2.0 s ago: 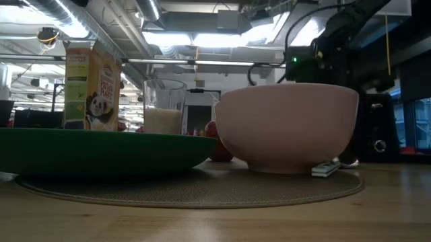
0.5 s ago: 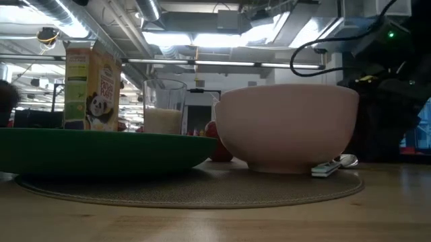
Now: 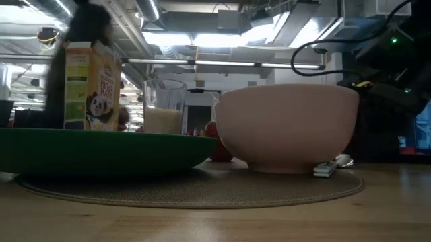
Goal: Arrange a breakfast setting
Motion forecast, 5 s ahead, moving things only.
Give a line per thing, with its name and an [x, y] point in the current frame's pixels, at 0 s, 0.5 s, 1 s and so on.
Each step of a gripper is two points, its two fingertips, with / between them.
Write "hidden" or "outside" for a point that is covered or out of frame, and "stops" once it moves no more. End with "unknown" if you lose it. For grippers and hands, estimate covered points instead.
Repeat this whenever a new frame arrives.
spoon with white and teal handle: [332, 166] [329, 167] [329, 170] [330, 171] [338, 163] [347, 154] [374, 124] [353, 86] [334, 73] [320, 60] [306, 47]
robot's left gripper: outside outside outside outside outside outside outside [186, 16]/outside [257, 14]/outside [307, 61]/[329, 33] [307, 67]/[329, 41]
robot's right gripper: [347, 155]/[347, 159] [337, 157]/[337, 160] [329, 158]/[329, 158] [334, 158]/[334, 158] [342, 147]/[342, 147] [361, 134]/[361, 134] [371, 116]/[371, 116] [346, 68]/[346, 68] [337, 57]/[337, 57] [329, 46]/[329, 46] [322, 36]/[322, 36]

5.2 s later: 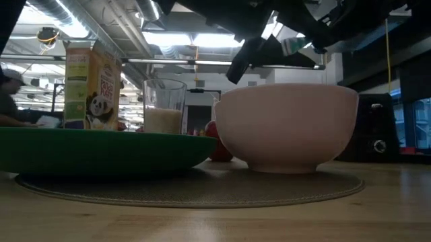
spoon with white and teal handle: [300, 43] [291, 55] hidden [281, 2] [282, 4] [282, 6] [287, 5] [313, 6] [361, 25] [386, 76] [386, 123]
robot's left gripper: [311, 62]/[327, 43] [317, 52]/[320, 48] outside outside outside outside outside outside outside stops
robot's right gripper: [321, 35]/[321, 35] [328, 27]/[324, 29] outside outside outside outside outside outside outside [352, 49]/[351, 49] [343, 87]/[343, 87]

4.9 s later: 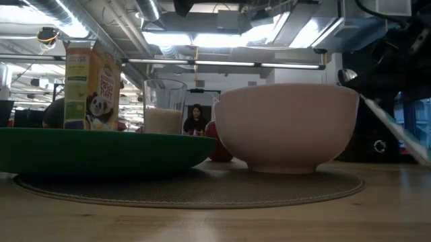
spoon with white and teal handle: [386, 118] [387, 138] [387, 149] [389, 158] [389, 162] [389, 166] stops
robot's right gripper: [345, 83]/[345, 83] [343, 108]/[343, 108] [343, 130]/[343, 130] [345, 150]/[346, 151] [340, 158]/[340, 159] [337, 154]/[339, 158] [332, 132]/[331, 139] [367, 124]/[362, 124] outside outside outside

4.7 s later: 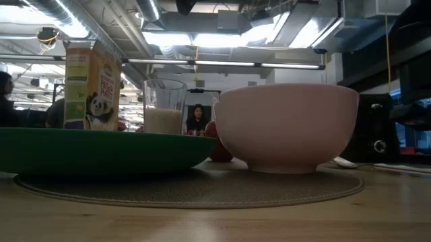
robot's left gripper: outside outside outside outside outside outside outside outside outside [153, 2]/[153, 1] [118, 14]/[118, 14]
robot's right gripper: outside outside outside outside/[426, 168] [421, 132]/[407, 132] [354, 5]/[346, 8] outside outside outside outside outside

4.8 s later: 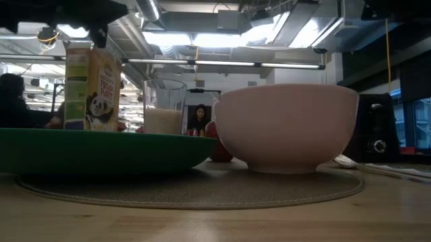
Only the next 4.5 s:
robot's left gripper: [129, 11]/[129, 11] [110, 23]/[110, 23] [110, 48]/[110, 47] [110, 60]/[110, 60] stops
robot's right gripper: outside outside [359, 29]/[359, 29] [353, 55]/[353, 55] stops

